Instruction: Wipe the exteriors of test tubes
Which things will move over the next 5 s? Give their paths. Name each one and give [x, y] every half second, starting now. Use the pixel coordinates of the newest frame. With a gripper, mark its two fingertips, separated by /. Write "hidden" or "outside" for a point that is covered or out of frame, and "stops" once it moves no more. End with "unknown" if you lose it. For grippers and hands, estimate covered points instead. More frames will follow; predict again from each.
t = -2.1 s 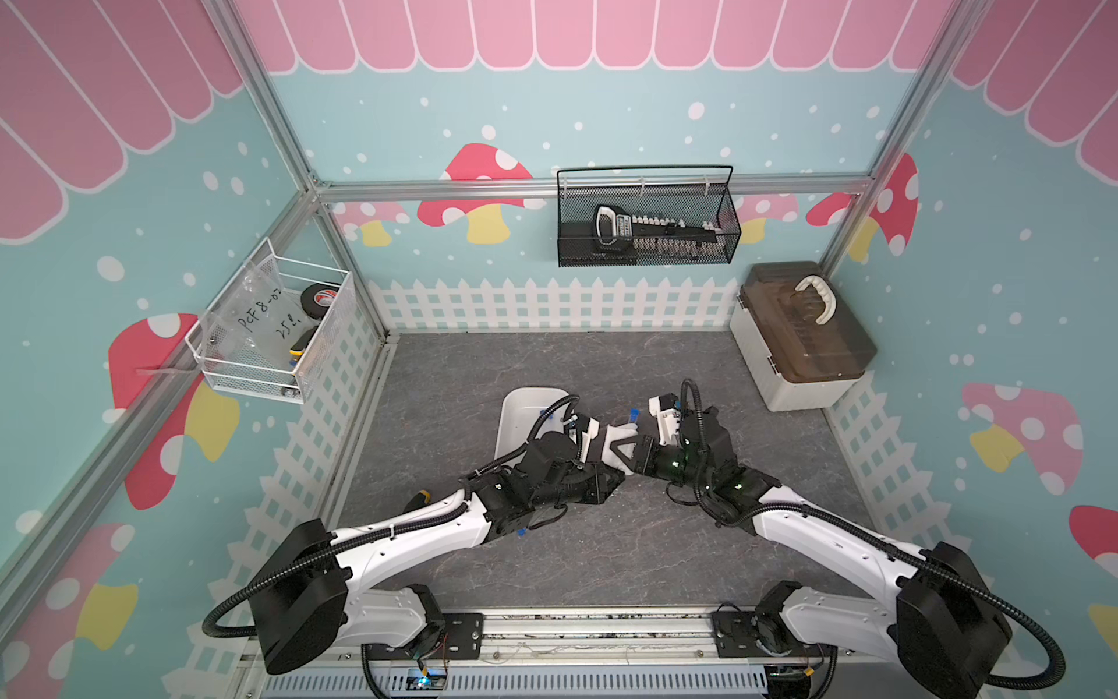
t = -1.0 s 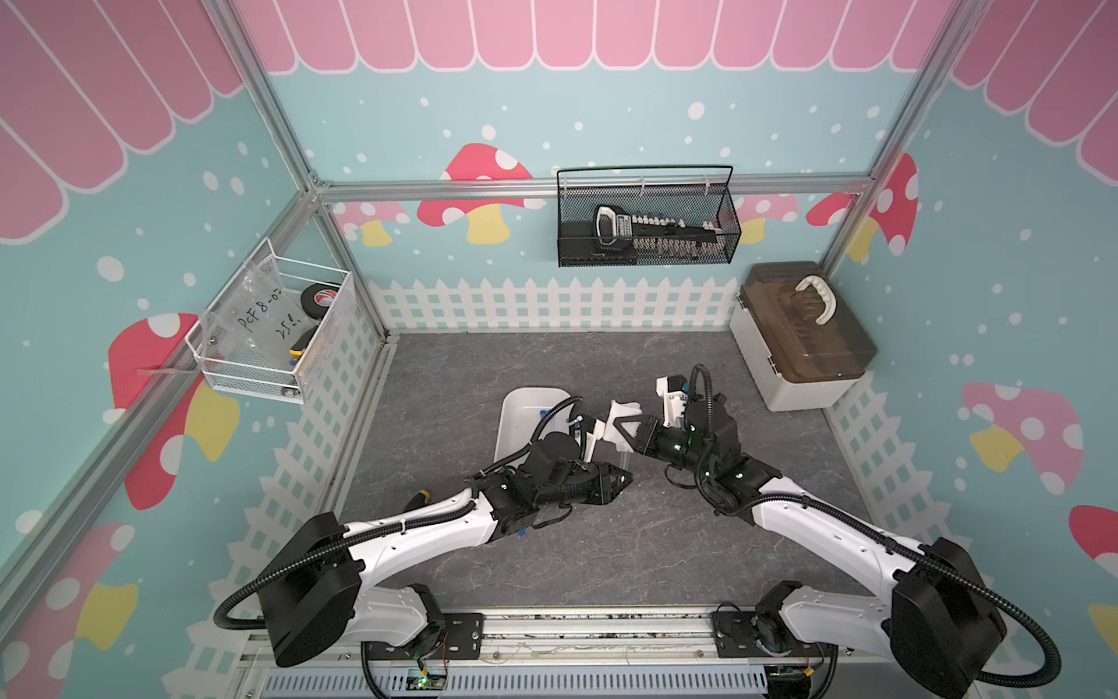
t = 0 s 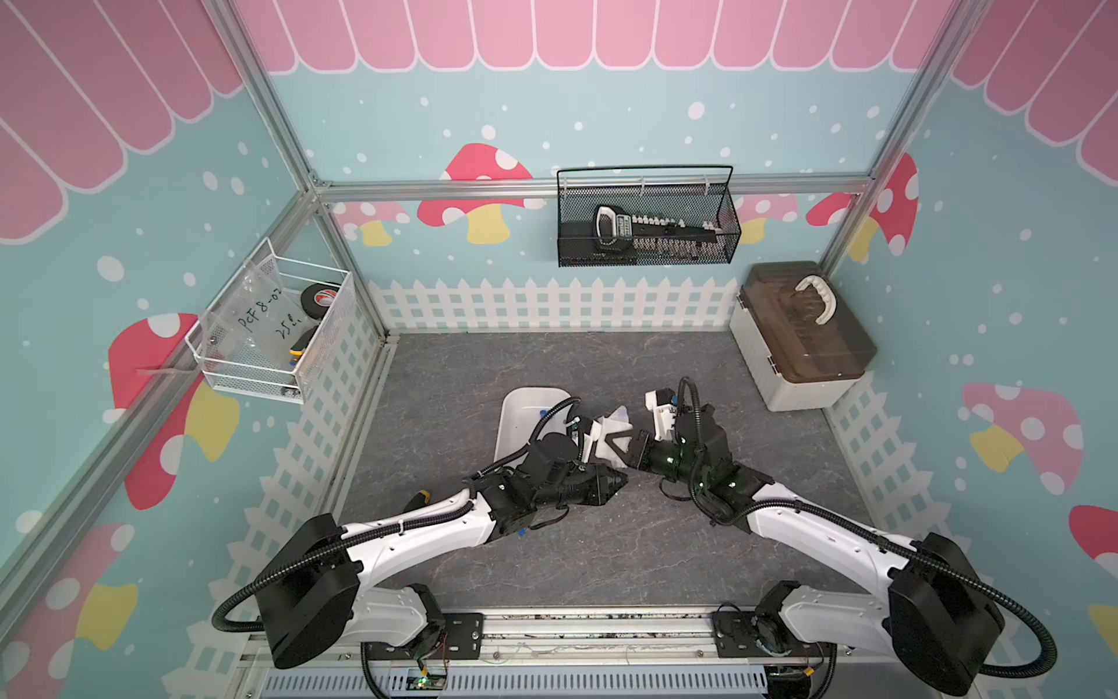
white wiping cloth: [613, 435] [613, 430] [617, 409] [610, 433] [611, 402] [604, 431] [602, 417] [602, 407] [601, 440] [625, 377] [656, 384]
blue-capped test tube 1: [620, 447] [618, 447] [618, 446] [616, 446] [614, 446] [611, 446] [609, 445] [607, 444] [606, 444] [603, 442] [586, 436]
robot's left gripper: [622, 479]/[625, 479] [621, 481]/[624, 481] [621, 479]/[624, 479] [620, 478]/[623, 478] [617, 478]/[621, 478] [616, 478]/[619, 478] [613, 480]/[617, 480] [613, 478]/[616, 478] [610, 477]/[613, 477] [606, 478]/[610, 478] [598, 473]/[601, 473]
robot's right gripper: [607, 437]/[613, 439] [607, 426]/[612, 428] [610, 405]/[615, 407] [603, 441]/[608, 443] [604, 392]/[608, 394] [593, 442]/[598, 444] [594, 403]/[599, 405] [594, 420]/[599, 421] [592, 442]/[597, 444] [619, 375]/[623, 377] [649, 382]/[654, 385]

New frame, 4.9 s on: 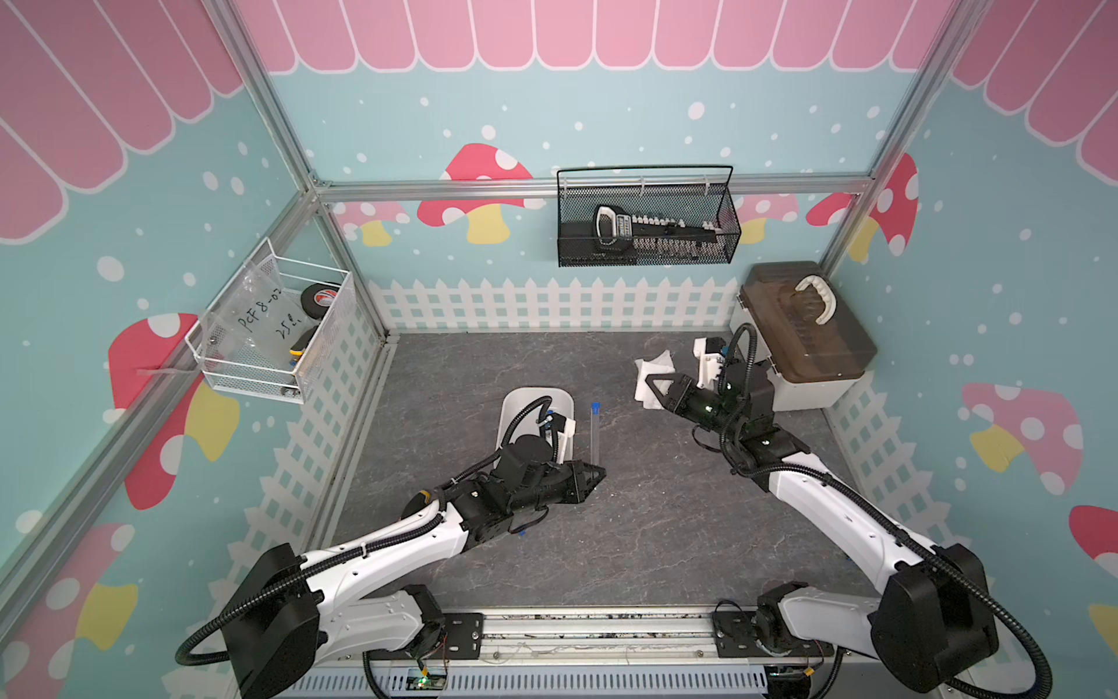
white wiping cloth: [653, 379] [669, 411] [674, 418] [676, 423] [678, 424] [676, 448] [672, 479] [670, 483] [668, 484] [669, 484] [664, 496]
blue-capped test tube 1: [594, 439] [541, 419] [531, 436] stops
robot's left gripper: [600, 473]/[603, 473] [545, 448]/[549, 447] [524, 461]/[528, 461] [527, 461]/[533, 461] [526, 459]/[535, 459] [520, 433]/[531, 432] [519, 489]/[533, 488] [521, 519]/[535, 520] [524, 522]/[538, 526] [536, 521]/[544, 524] [551, 525]/[556, 527]
robot's right gripper: [648, 377]/[652, 380] [663, 409]/[668, 412] [668, 415]/[673, 418] [669, 420]/[674, 422] [670, 419]/[675, 422] [669, 448]/[674, 450] [664, 478]/[671, 481] stops

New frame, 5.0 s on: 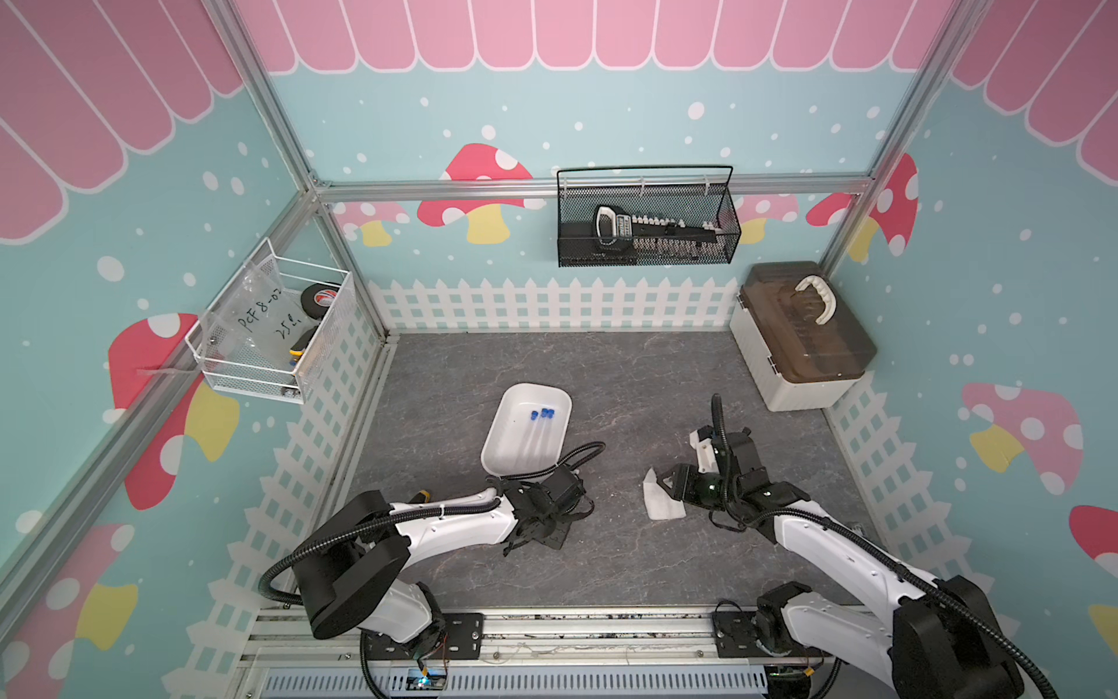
blue-capped test tube 2: hidden [585, 491] [589, 493] [590, 499] [589, 505] [590, 507] [586, 505] [585, 502] [591, 479] [609, 463] [627, 448]
robot's left gripper: [550, 525]/[554, 526] [577, 512]/[582, 515] [573, 507]/[578, 511] [573, 512]/[577, 516] [574, 520]/[579, 524] [575, 520]/[580, 524] [573, 517]/[578, 521] [555, 485]/[566, 491] [528, 460]/[543, 463] [530, 465]/[544, 467] [538, 482]/[552, 484]
robot's right gripper: [658, 480]/[674, 485] [649, 459]/[668, 453] [640, 499]/[649, 457] [627, 518]/[622, 482] [613, 509]/[607, 480] [606, 503]/[601, 486] [604, 503]/[601, 496] [602, 500]/[600, 492] [603, 486]/[606, 478] [614, 483]/[621, 477] [616, 465]/[631, 457]

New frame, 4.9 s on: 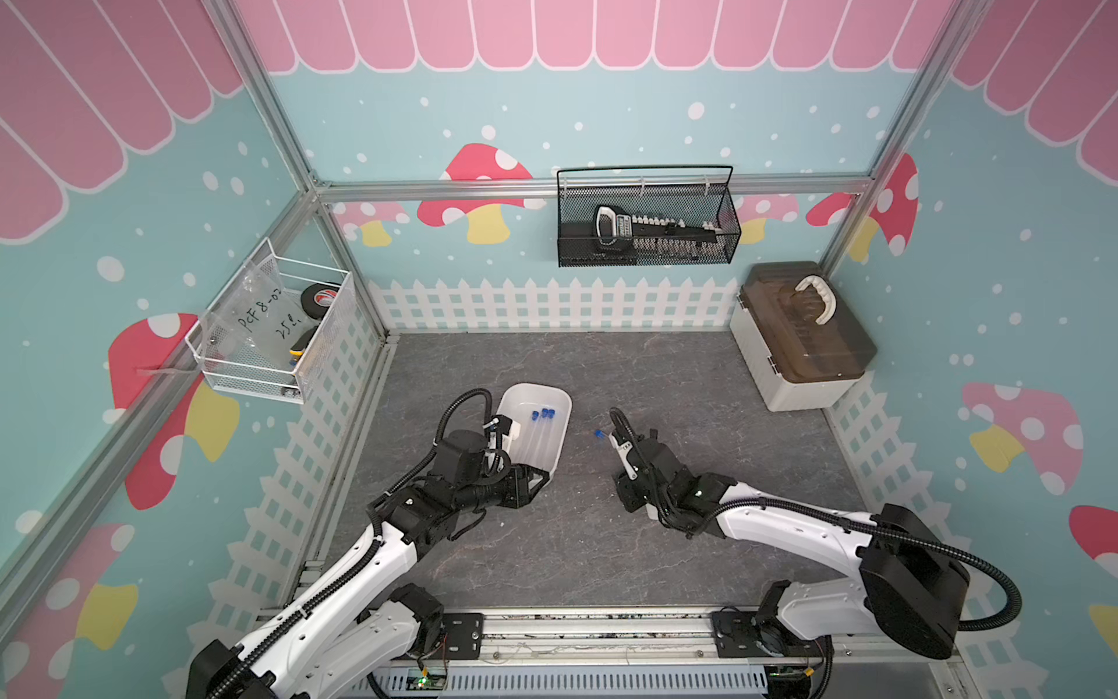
blue-capped test tube 2: [625, 453] [636, 430] [638, 430] [632, 439] [621, 447] [616, 447] [611, 449] [611, 456] [620, 459] [621, 464] [613, 469]
robot's left gripper: [534, 475]/[548, 477] [547, 493]/[560, 494] [547, 493]/[560, 494] [554, 496]/[568, 498] [554, 503]/[568, 503] [554, 508]/[568, 507] [549, 505]/[563, 504] [548, 507]/[563, 505] [561, 489]/[579, 486] [597, 452]/[614, 449] [602, 454]/[618, 451]
robot's right gripper: [614, 476]/[627, 468] [634, 433]/[652, 425] [641, 446]/[654, 438] [639, 456]/[646, 452] [612, 476]/[618, 474] [599, 470]/[612, 468] [601, 465]/[612, 464] [606, 472]/[611, 472] [622, 483]/[626, 482] [623, 489]/[627, 488] [617, 495]/[621, 494]

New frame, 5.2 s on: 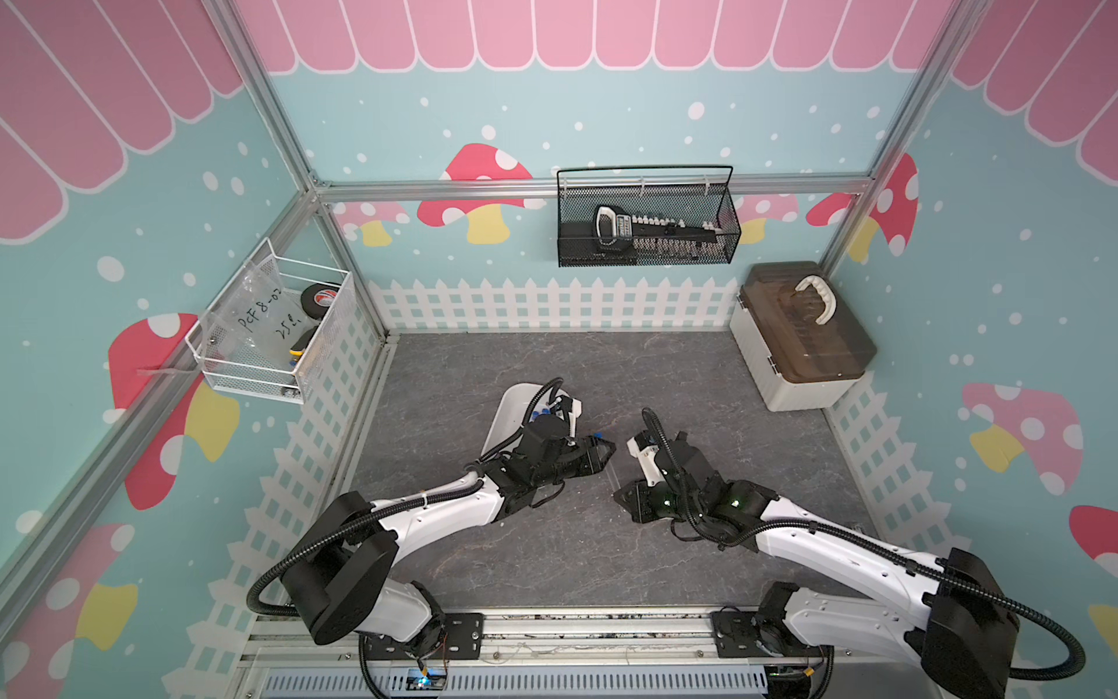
white wiping cloth: hidden hidden hidden hidden hidden [629, 465] [608, 464] [583, 467] [588, 498] [554, 512] [582, 471]
blue-capped test tube 2: [610, 470] [609, 470] [605, 469] [598, 471] [589, 474] [581, 478] [582, 473] [587, 466] stops
robot's left gripper: [602, 450]/[615, 447] [607, 447]/[615, 445] [611, 442]/[615, 442] [592, 437]/[596, 436] [580, 451]/[584, 450] [578, 450]/[582, 449] [582, 446]/[586, 445] [588, 438]/[591, 437] stops
robot's right gripper: [615, 496]/[620, 495] [612, 499]/[617, 498] [607, 499]/[619, 495] [647, 488]/[667, 487] [651, 496]/[666, 495] [645, 468]/[646, 468] [605, 455]/[606, 455] [588, 479]/[589, 479] [582, 487]/[583, 487] [565, 507]/[565, 506] [593, 460]/[594, 460]

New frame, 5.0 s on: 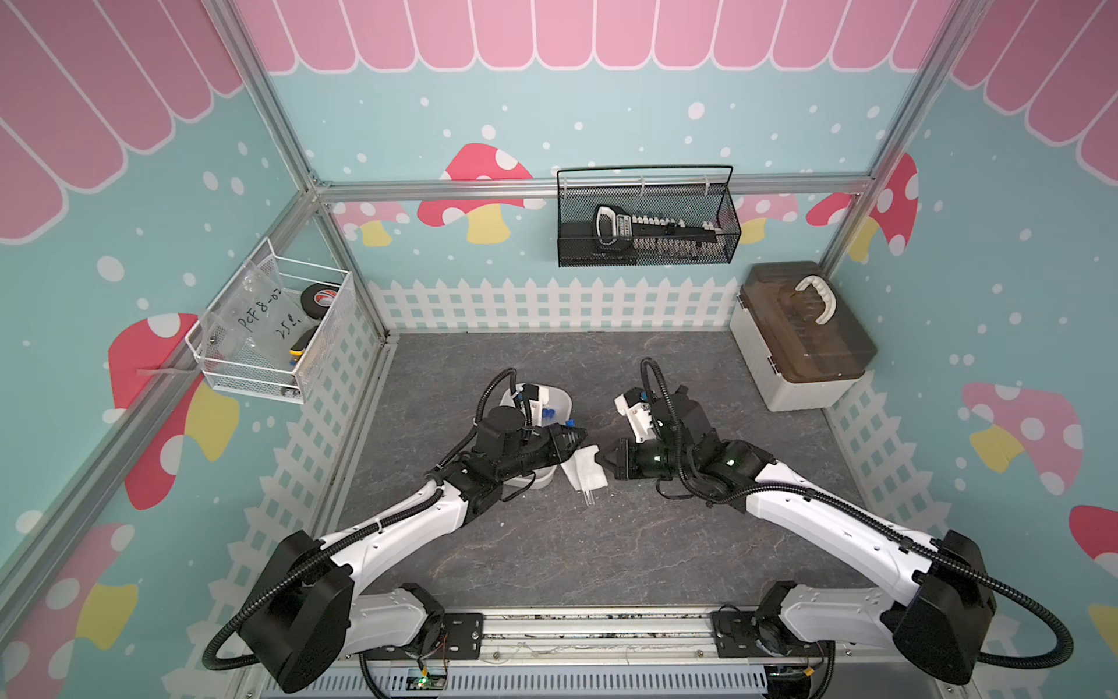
white wiping cloth: [583, 468] [580, 477] [578, 477] [576, 477] [572, 473] [571, 465] [569, 475] [566, 490] [566, 476] [567, 473] [570, 505]
robot's right gripper: [595, 458]/[596, 458] [596, 456]/[604, 456] [589, 462]/[603, 460] [573, 480]/[582, 478] [573, 474]/[578, 472] [568, 456]/[573, 455] [568, 471]/[573, 470] [566, 491]/[571, 490] [566, 472]/[572, 470] [559, 463]/[565, 462] [567, 509]/[573, 508]

